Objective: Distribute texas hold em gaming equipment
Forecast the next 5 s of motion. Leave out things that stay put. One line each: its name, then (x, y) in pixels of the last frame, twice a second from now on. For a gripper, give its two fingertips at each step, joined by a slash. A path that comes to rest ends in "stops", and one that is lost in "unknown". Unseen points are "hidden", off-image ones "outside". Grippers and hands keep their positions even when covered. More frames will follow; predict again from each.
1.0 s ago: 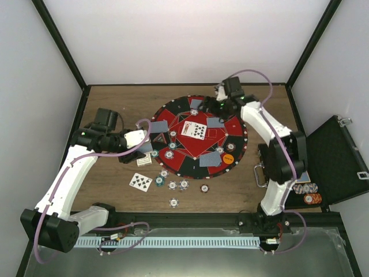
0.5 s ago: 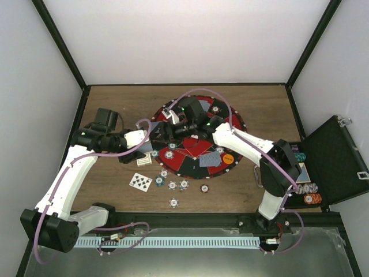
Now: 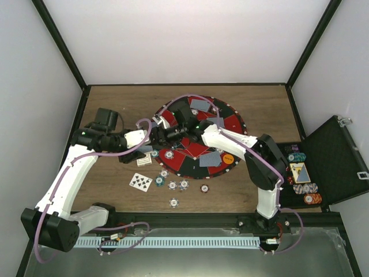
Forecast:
blue-backed playing card: (143, 147) (143, 147) (143, 147) (147, 146) (155, 144) (186, 129) (210, 130) (214, 133) stops
deck of blue-backed cards: (143, 147) (143, 147) (143, 147) (143, 147) (143, 147) (143, 147) (131, 152) (126, 164) (125, 168) stops
robot's left gripper: (142, 142)/(145, 156) (142, 142)/(145, 156) (142, 142)/(145, 156) (141, 143)/(145, 156) (141, 143)/(145, 157) (141, 142)/(145, 155) (129, 147)/(134, 158) (124, 160)/(128, 171) (121, 159)/(128, 177) (118, 135)/(134, 147) (110, 129)/(130, 132)
robot's right gripper: (142, 144)/(149, 146) (144, 145)/(152, 148) (142, 147)/(148, 149) (149, 144)/(154, 146) (157, 141)/(157, 141) (191, 125)/(191, 125) (215, 127)/(215, 127) (218, 126)/(226, 131) (218, 116)/(233, 123) (237, 118)/(256, 125) (253, 128)/(273, 135)

